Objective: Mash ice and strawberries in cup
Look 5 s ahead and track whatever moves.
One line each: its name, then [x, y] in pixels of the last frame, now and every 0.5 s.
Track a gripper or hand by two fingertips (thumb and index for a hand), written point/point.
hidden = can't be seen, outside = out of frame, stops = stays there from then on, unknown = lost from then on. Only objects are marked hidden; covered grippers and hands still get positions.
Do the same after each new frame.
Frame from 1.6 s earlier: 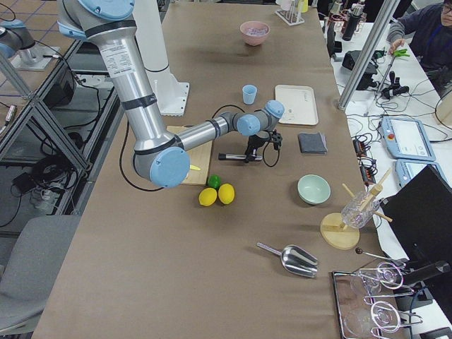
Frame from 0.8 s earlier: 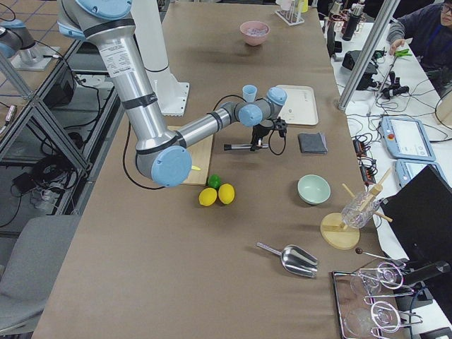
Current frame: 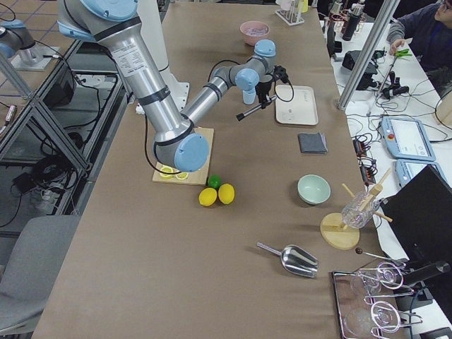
steel muddler with black tip: [256, 108] [256, 88] [256, 69] [255, 67] [255, 67] [254, 71] [253, 75] stops
person's hand: [403, 45]/[391, 54] [403, 45]/[391, 54] [403, 45]/[391, 54] [403, 45]/[391, 54] [402, 45]/[391, 54] [402, 45]/[391, 54] [401, 45]/[391, 54] [408, 43]/[401, 51] [417, 41]/[415, 47] [427, 39]/[428, 43] [429, 39]/[432, 41]
robot's right gripper: [261, 105]/[263, 109] [260, 86]/[263, 89] [259, 63]/[263, 65] [258, 49]/[262, 51] [259, 62]/[263, 64] [255, 71]/[259, 73] stops

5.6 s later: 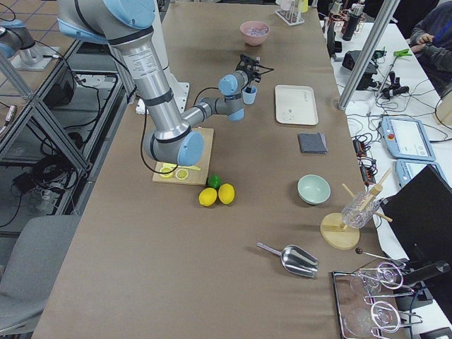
steel muddler with black tip: [253, 76] [253, 76] [253, 76] [253, 76] [253, 76] [254, 77] [256, 78] [259, 77] [265, 74] [268, 72] [269, 72]
green-handled reacher tool: [385, 79] [385, 79] [385, 79] [385, 79] [385, 79] [385, 79] [385, 79] [385, 79] [385, 79] [388, 77] [394, 74]
person's hand: [429, 39]/[432, 41] [428, 39]/[432, 40] [428, 40]/[431, 41] [427, 40]/[431, 42] [427, 42]/[430, 44] [428, 46]/[428, 50] [429, 50]/[426, 56] [428, 52]/[423, 58] [423, 52]/[419, 58] [425, 49]/[420, 53] [431, 42]/[425, 45]

